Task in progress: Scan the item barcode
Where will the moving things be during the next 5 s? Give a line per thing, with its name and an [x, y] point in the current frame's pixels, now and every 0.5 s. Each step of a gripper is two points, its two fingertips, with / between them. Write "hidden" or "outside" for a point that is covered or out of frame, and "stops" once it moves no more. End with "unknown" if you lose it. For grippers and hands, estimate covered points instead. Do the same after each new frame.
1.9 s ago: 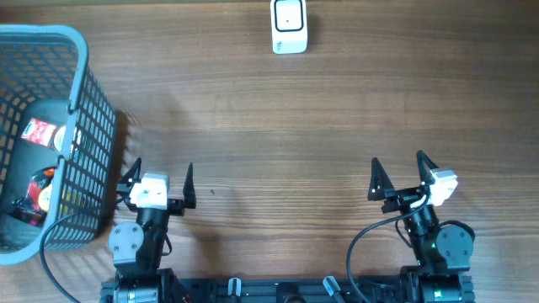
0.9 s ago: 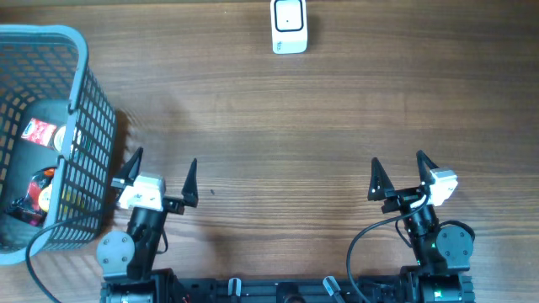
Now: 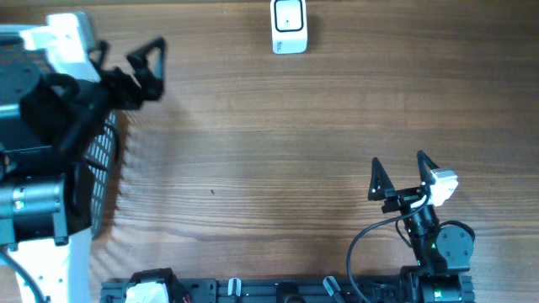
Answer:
yellow candy bottle: hidden [56, 199] [56, 199] [56, 199] [56, 199] [56, 199] [34, 168] [58, 98] [193, 97] [262, 118] hidden
robot's left gripper: [108, 45]/[160, 43] outside [20, 219]/[20, 172] [51, 230]/[52, 189] [59, 212]/[62, 178] [62, 216]/[65, 192] [44, 202]/[46, 181] [35, 113]/[27, 87] [231, 77]/[245, 59] [240, 114]/[257, 107] [262, 116]/[283, 133]

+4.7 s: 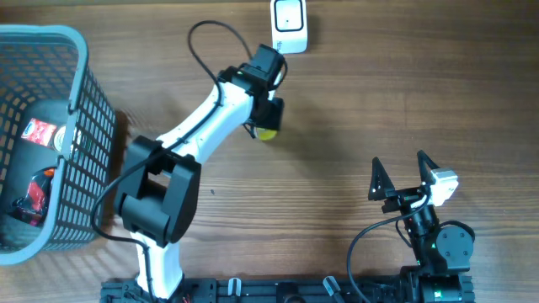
round tin can: [70, 140] [70, 140] hidden [70, 140] [70, 140] [70, 140] [60, 134] [46, 121] [40, 104] hidden hidden
robot's left gripper: [254, 116]/[275, 119] [245, 107]/[272, 135] [169, 73]/[229, 79] [30, 167]/[37, 122] [63, 155]/[69, 116] [70, 162]/[77, 127] [72, 159]/[77, 136] [23, 141]/[24, 109] [87, 108]/[94, 75] [259, 122]/[287, 113] [288, 149]/[310, 137]

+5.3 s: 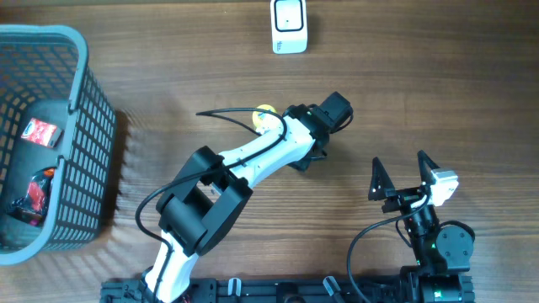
robot's left gripper: [292, 157]/[303, 133] [295, 160]/[302, 127] [295, 151]/[307, 112] outside outside/[38, 87] [13, 168]/[31, 127] [44, 152]/[59, 116] [44, 161]/[57, 124] [41, 152]/[48, 133] [24, 145]/[29, 125] [13, 119]/[19, 97]

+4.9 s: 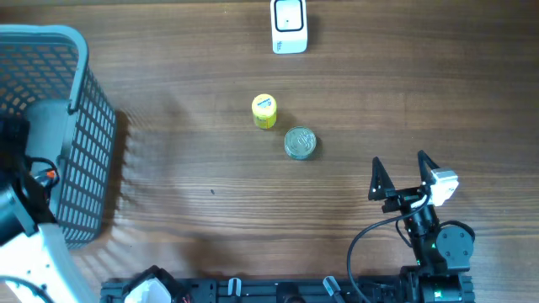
small red and white pack: hidden [243, 159] [255, 186] hidden hidden [257, 180] [246, 168] [249, 161] stops
robot's left gripper: outside [192, 101]/[213, 97] [229, 139]/[242, 140] [240, 180]/[279, 190] [240, 186]/[277, 195] [259, 169]/[270, 171] [246, 148]/[256, 149] [238, 146]/[275, 148] [109, 105]/[168, 91] outside outside

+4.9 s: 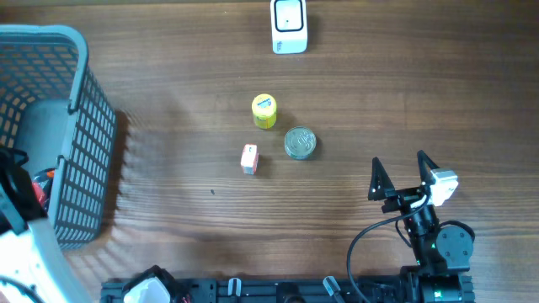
black and red packet: [33, 198] [33, 198] [33, 198] hidden hidden hidden hidden [33, 180] [23, 123] [12, 66] [164, 52]
robot's left gripper: outside outside/[30, 148] [7, 177]/[56, 173] [36, 185]/[76, 184] [45, 187]/[83, 183] [37, 209]/[73, 206] [51, 198]/[57, 197] [52, 176]/[53, 176] [71, 137]/[71, 137] [1, 48]/[1, 48] [165, 35]/[165, 35]

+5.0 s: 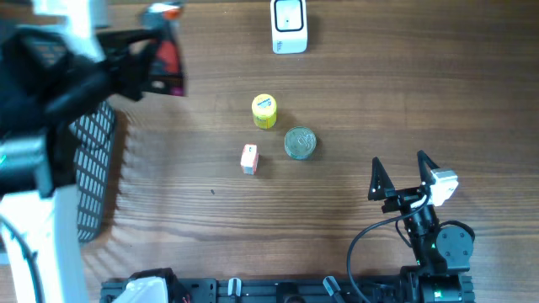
black and red packet: [164, 52] [257, 87] [250, 64] [244, 60] [253, 46] [262, 32] [270, 19] [275, 12] [280, 7] [284, 7] [282, 11]
robot's left gripper: [165, 35]/[165, 35] [263, 65]/[263, 65] [249, 55]/[249, 55] [248, 56]/[248, 55] [248, 55]/[248, 55] [257, 23]/[257, 23] outside outside outside outside outside

